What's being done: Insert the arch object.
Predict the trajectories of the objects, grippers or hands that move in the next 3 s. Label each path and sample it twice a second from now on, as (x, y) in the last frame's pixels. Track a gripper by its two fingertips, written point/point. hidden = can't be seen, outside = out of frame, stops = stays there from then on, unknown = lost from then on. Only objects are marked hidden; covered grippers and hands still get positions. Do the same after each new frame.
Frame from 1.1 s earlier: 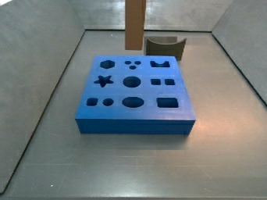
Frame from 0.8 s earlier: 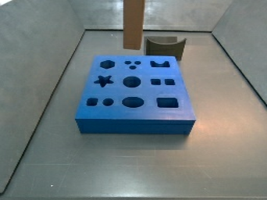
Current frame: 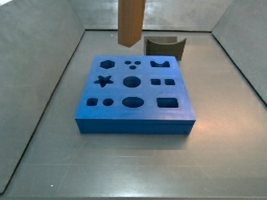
brown arch block: (131, 13) (140, 9) (152, 17) (156, 23) (160, 28) (161, 34) (160, 39)
robot gripper: outside outside outside outside (174, 20)/(170, 17) (173, 25)/(170, 21) (171, 34)/(169, 29)

